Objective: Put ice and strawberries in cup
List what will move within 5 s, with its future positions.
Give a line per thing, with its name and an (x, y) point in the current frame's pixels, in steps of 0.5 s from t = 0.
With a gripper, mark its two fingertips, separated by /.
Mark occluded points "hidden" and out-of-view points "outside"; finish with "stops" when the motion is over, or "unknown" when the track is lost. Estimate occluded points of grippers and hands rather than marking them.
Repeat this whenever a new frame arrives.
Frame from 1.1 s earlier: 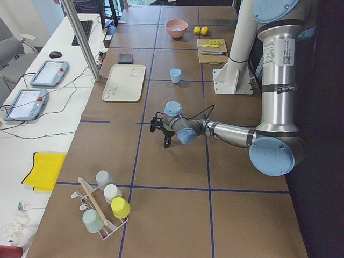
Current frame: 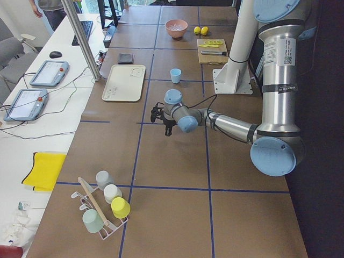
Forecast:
robot's left gripper: (168, 135)/(169, 131) (167, 107)/(168, 103) (171, 84)/(171, 81) (173, 75)/(173, 72) (173, 69)/(173, 66) (174, 70)/(174, 65) (174, 74)/(175, 66) (173, 84)/(176, 76) (164, 99)/(170, 90) (155, 127)/(163, 115) (155, 159)/(163, 143)

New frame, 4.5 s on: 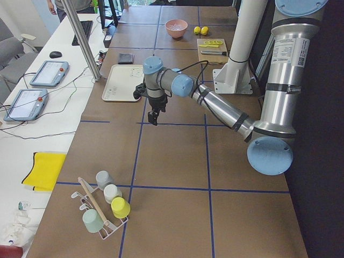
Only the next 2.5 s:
robot's left gripper: (156, 124)/(164, 112) (154, 156)/(162, 140) (159, 178)/(165, 160) (164, 185)/(169, 166) (165, 188)/(170, 169) (167, 191)/(171, 171)

